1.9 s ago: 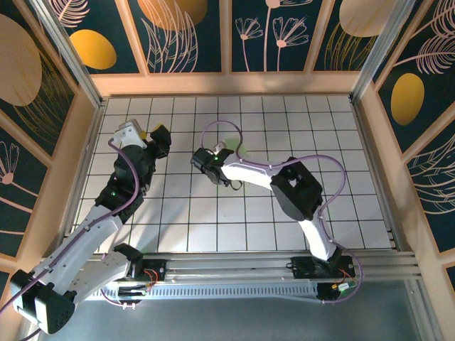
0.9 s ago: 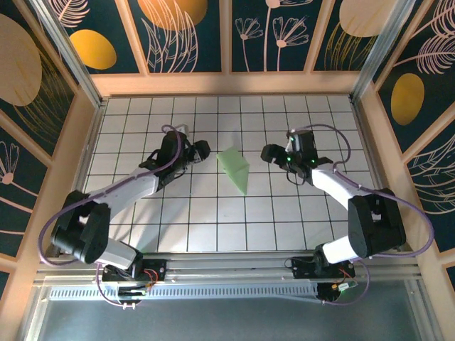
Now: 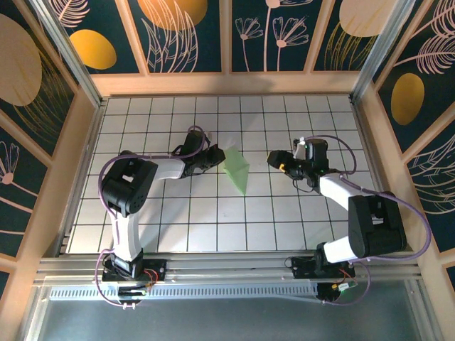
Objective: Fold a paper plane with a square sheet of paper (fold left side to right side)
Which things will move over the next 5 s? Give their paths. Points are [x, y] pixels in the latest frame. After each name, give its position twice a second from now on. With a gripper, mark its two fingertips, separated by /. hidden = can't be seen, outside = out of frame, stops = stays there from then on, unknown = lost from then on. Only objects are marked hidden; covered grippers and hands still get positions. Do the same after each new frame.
light green folded paper: [234, 169] [230, 171] [232, 178] [234, 184] [235, 184] [238, 184] [239, 187] [240, 188] [241, 188] [241, 190] [244, 186]
robot's left gripper: [223, 156]/[223, 156] [224, 160]/[224, 160] [227, 166]/[227, 166] [225, 170]/[225, 170] [220, 171]/[224, 171] [222, 177]/[231, 180] [240, 192]/[250, 198] [235, 196]/[244, 201] [236, 197]/[242, 201] [238, 198]/[238, 198] [241, 194]/[241, 194]
robot's right gripper: [267, 159]/[279, 166] [251, 168]/[262, 169] [237, 178]/[243, 177] [237, 175]/[242, 174] [240, 168]/[240, 168] [243, 168]/[243, 168] [245, 172]/[245, 172] [245, 172]/[246, 172] [247, 173]/[247, 173] [248, 172]/[250, 173] [272, 160]/[282, 165]

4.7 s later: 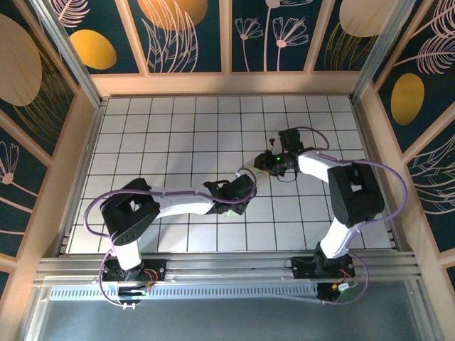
light green folded paper: [242, 190] [246, 183] [250, 182] stops
robot's left gripper: [239, 197]/[239, 197] [244, 192]/[244, 192] [246, 192]/[246, 192] [247, 191]/[247, 191] [247, 191]/[247, 191] [247, 192]/[248, 192] [242, 190]/[245, 187] [243, 186]/[244, 186] stops
robot's right gripper: [254, 166]/[259, 169] [273, 167]/[283, 172] [264, 176]/[271, 180] [254, 180]/[260, 183] [251, 180]/[257, 183] stops

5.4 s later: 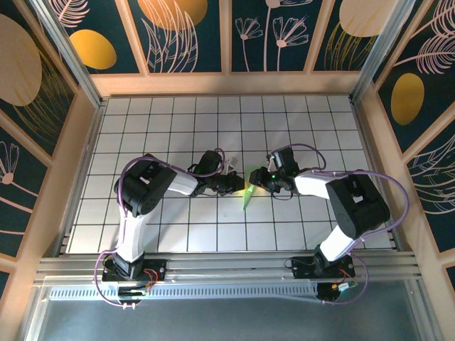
robot's left gripper: [246, 188]/[246, 188] [246, 188]/[246, 188] [245, 187]/[245, 187] [245, 187]/[245, 187] [245, 187]/[245, 187] [244, 187]/[245, 187] [237, 182]/[239, 181] [252, 183]/[252, 183] [249, 192]/[250, 192] [248, 194]/[248, 194] [247, 196]/[247, 196]
robot's right gripper: [250, 181]/[257, 184] [260, 174]/[263, 175] [255, 177]/[255, 177] stops

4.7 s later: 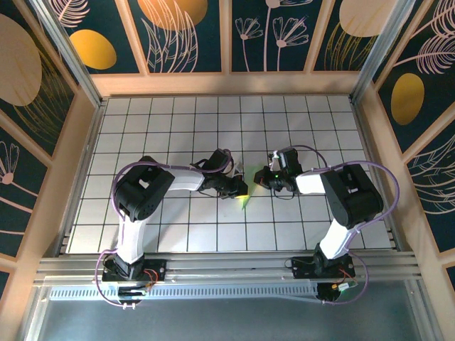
robot's right gripper: [254, 181]/[255, 181] [254, 181]/[254, 181] [256, 175]/[256, 176] [253, 181]/[253, 181] [255, 178]/[255, 178] [263, 168]/[263, 168] [272, 161]/[272, 161] [252, 181]/[252, 181] [248, 186]/[249, 186] stops

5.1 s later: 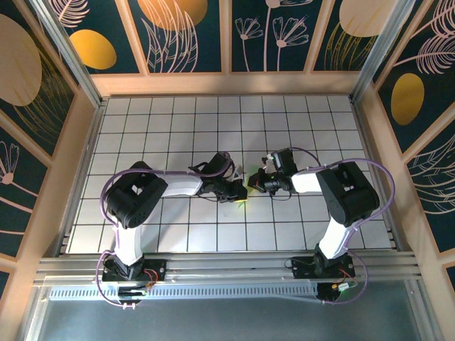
robot's right gripper: [248, 186]/[248, 186] [248, 186]/[248, 186] [248, 186]/[248, 186] [248, 186]/[248, 186] [248, 186]/[248, 186] [252, 186]/[252, 186] [247, 192]/[247, 192] [247, 193]/[247, 193] [256, 181]/[257, 181] [253, 177]/[253, 177] [246, 189]/[246, 189]

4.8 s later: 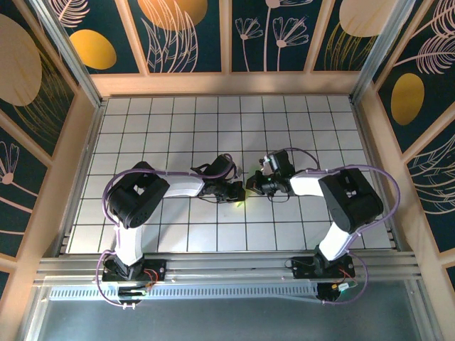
robot's left gripper: [243, 199]/[243, 199] [243, 197]/[244, 196] [245, 200]/[245, 200] [244, 203]/[244, 203] [243, 203]/[243, 203] [243, 204]/[243, 204] [242, 204]/[242, 204] [243, 205]/[243, 205] [241, 210]/[241, 210] [243, 197]/[243, 197] [248, 197]/[248, 197]

